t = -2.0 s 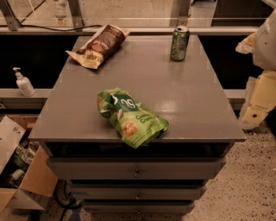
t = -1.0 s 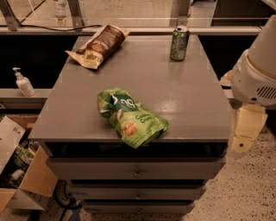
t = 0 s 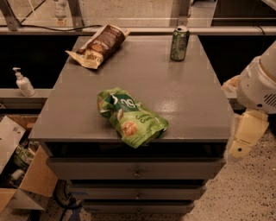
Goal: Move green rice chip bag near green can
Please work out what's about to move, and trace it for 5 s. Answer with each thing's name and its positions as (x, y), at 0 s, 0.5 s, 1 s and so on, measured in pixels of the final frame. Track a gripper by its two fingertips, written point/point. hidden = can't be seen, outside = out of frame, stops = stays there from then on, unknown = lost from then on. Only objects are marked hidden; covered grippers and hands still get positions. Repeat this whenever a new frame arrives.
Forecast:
green rice chip bag: (132, 117) (132, 117) (132, 117) (132, 117) (132, 117) (132, 117) (132, 117) (132, 117) (131, 118) (129, 118) (125, 119)
robot gripper: (231, 159)/(223, 88) (215, 173)/(208, 103) (207, 170)/(202, 100) (180, 159)/(183, 93) (152, 157)/(162, 92) (133, 157)/(146, 92) (134, 157)/(147, 92) (122, 159)/(139, 97) (115, 152)/(136, 103) (114, 141)/(134, 109) (119, 132)/(130, 117)

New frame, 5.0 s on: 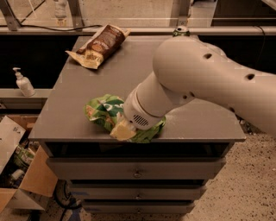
green rice chip bag: (125, 119) (126, 117) (127, 114) (142, 95) (147, 88) (151, 88) (159, 82) (173, 73) (187, 66) (191, 67) (195, 67)
robot gripper: (119, 132)/(130, 117) (121, 127)/(129, 117) (122, 124)/(130, 114) (137, 103)/(144, 93) (141, 97)/(148, 87) (145, 96)/(151, 86) (153, 90)/(159, 80) (166, 81)/(172, 72) (179, 74)/(185, 66) (182, 74)/(188, 65) (186, 74)/(192, 65)

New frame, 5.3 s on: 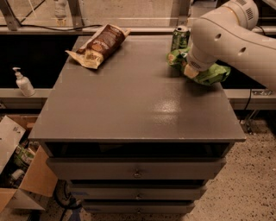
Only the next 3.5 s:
robot gripper: (188, 73)/(194, 65) (187, 74)/(193, 66) (186, 75)/(192, 66) (176, 88)/(194, 59) (172, 92)/(195, 56) (175, 88)/(197, 53) (185, 76)/(205, 43) (207, 63)/(224, 30)

